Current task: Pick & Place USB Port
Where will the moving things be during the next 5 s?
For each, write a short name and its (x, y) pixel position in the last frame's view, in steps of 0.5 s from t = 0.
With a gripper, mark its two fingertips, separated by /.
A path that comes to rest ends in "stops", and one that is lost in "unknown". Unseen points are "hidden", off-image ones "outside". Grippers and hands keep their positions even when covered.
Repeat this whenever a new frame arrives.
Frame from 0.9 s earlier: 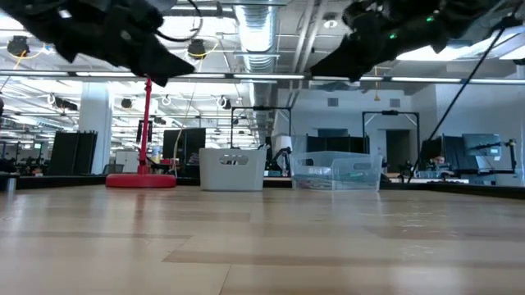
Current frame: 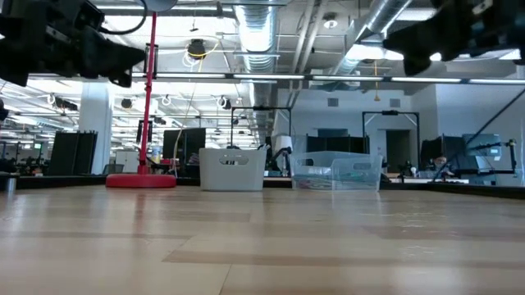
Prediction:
robot's left gripper: (146, 57)/(146, 57) (134, 64)/(133, 64) (131, 81)/(130, 81) (136, 93)/(135, 93) (139, 103)/(138, 102) (136, 92)/(135, 92) (140, 88)/(140, 87) (134, 81)/(133, 80) stops
robot's right gripper: (386, 39)/(381, 43) (417, 51)/(412, 55) (422, 73)/(418, 76) (419, 84)/(416, 86) (414, 99)/(412, 101) stops

